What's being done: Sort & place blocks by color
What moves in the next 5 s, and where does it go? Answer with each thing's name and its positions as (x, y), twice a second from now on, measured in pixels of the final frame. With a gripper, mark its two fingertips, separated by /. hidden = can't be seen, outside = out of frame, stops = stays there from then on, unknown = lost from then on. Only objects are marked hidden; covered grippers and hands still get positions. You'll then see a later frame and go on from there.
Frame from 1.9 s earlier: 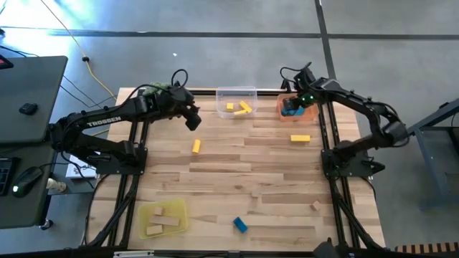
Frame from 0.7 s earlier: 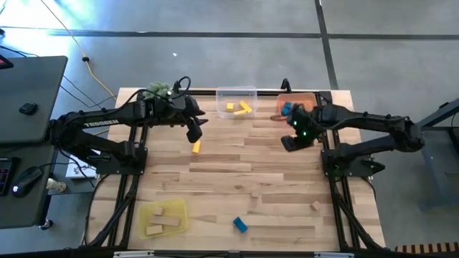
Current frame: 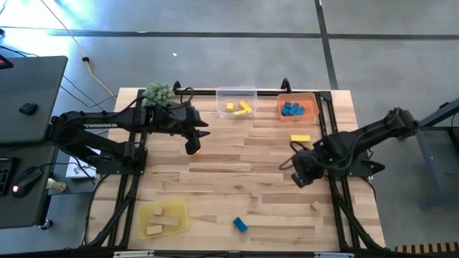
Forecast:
small wooden cube: (316, 206) hidden hidden hidden hidden hidden hidden hidden (227, 186) (222, 182) (217, 176)
robot's left gripper: (209, 126)/(210, 133) (209, 131)/(210, 138) (210, 137)/(210, 144) (210, 139)/(210, 146) (210, 139)/(210, 146) (210, 139)/(210, 146) (210, 143)/(210, 149) (208, 156)/(208, 162) (210, 168)/(210, 174) (214, 168)/(213, 174) (214, 165)/(214, 171)
robot's right gripper: (304, 183)/(311, 179) (313, 197)/(323, 191) (310, 206)/(320, 200) (313, 208)/(322, 202) (312, 210)/(321, 205) (314, 213)/(318, 211) (289, 218)/(293, 215) (263, 207)/(266, 203) (241, 193)/(242, 187) (222, 184)/(222, 179) (218, 180)/(218, 175)

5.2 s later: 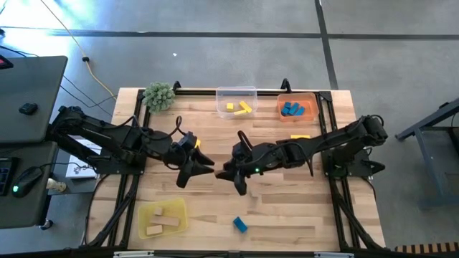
small wooden cube: (217, 173) (215, 168) (215, 165) (216, 164) (216, 164) (217, 164) (218, 164) (211, 172) hidden hidden hidden
robot's left gripper: (215, 165)/(214, 171) (215, 161)/(215, 168) (216, 156)/(216, 163) (217, 157)/(216, 165) (217, 156)/(216, 166) (220, 162)/(219, 167) (220, 162)/(219, 167) (212, 168)/(212, 173) (186, 189)/(185, 194) (169, 207)/(169, 212) (170, 210)/(170, 216)
robot's right gripper: (217, 175)/(218, 170) (214, 169)/(215, 165) (214, 166)/(215, 162) (214, 167)/(215, 163) (214, 167)/(215, 163) (215, 168)/(216, 164) (216, 170)/(217, 163) (220, 177)/(222, 168) (229, 181)/(231, 172) stops

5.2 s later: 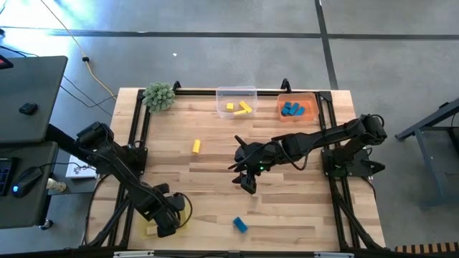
robot's left gripper: (169, 210)/(170, 216) (167, 210)/(168, 220) (176, 197)/(177, 207) (188, 164)/(190, 174) (191, 136)/(196, 146) (190, 126)/(198, 132) (192, 135)/(201, 138) (191, 140)/(201, 143) (191, 145)/(200, 148) (193, 148)/(198, 150) (197, 147)/(200, 149)
robot's right gripper: (233, 181)/(235, 172) (234, 181)/(236, 172) (234, 176)/(237, 167) (232, 164)/(236, 156) (234, 147)/(239, 140) (243, 132)/(248, 125) (247, 126)/(252, 119) (252, 126)/(256, 118) stops

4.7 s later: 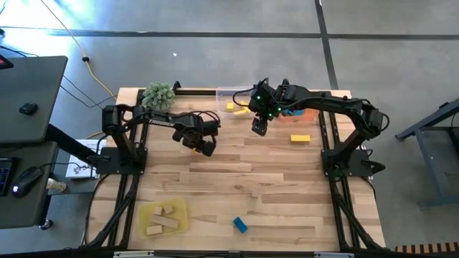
yellow cylinder block: (196, 146) hidden hidden (220, 96) (220, 86) (221, 84) (222, 82) (223, 80) (225, 81) (233, 84) (233, 94)
robot's left gripper: (194, 148)/(197, 150) (204, 142)/(207, 144) (213, 117)/(215, 120) (217, 97)/(218, 100) (220, 88)/(222, 91) (222, 89)/(223, 92) (223, 85)/(224, 89) (225, 86)/(226, 89) (224, 83)/(226, 90) (215, 74)/(219, 81) (212, 82)/(217, 89)
robot's right gripper: (253, 125)/(256, 116) (250, 122)/(253, 114) (236, 113)/(240, 108) (224, 96)/(227, 90) (223, 88)/(227, 82) (222, 85)/(225, 79) (221, 82)/(224, 77) (220, 82)/(221, 80) (220, 81)/(222, 79) (230, 81)/(233, 79) (228, 95)/(231, 93)

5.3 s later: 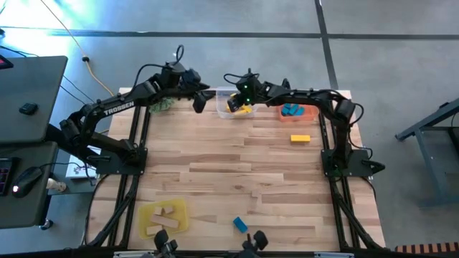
robot's left gripper: (210, 88)/(214, 96) (210, 89)/(214, 97) (214, 95)/(217, 103) (212, 100)/(215, 109) (210, 120)/(214, 128) (201, 144)/(205, 154) (198, 165)/(201, 175) (194, 178)/(197, 189) stops
robot's right gripper: (231, 99)/(235, 97) (237, 103)/(240, 102) (235, 103)/(242, 101) (230, 112)/(237, 109) (236, 150)/(242, 144) (249, 178)/(252, 169) (255, 194)/(256, 184) (256, 196)/(256, 186) (257, 198)/(257, 188) (255, 198)/(255, 190) (254, 197)/(255, 192)

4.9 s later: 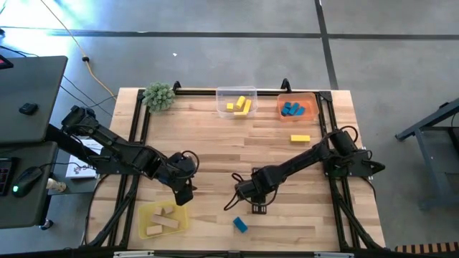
small wooden cube: hidden hidden hidden hidden hidden hidden hidden hidden (218, 133) (207, 138) hidden
robot's left gripper: (194, 177)/(196, 189) (198, 173)/(199, 185) (208, 153)/(209, 165) (217, 139)/(217, 150) (218, 134)/(219, 145) (220, 132)/(220, 143) (220, 130)/(220, 138) (220, 132)/(220, 137) (219, 131)/(219, 137) (208, 136)/(208, 141) (186, 154)/(187, 158)
robot's right gripper: (255, 198)/(255, 193) (239, 191)/(239, 186) (229, 168)/(229, 162) (225, 149)/(225, 144) (223, 142)/(224, 137) (221, 139)/(222, 134) (220, 138)/(221, 133) (220, 137)/(221, 132) (219, 136)/(221, 128) (222, 135)/(224, 127) (225, 140)/(227, 132)

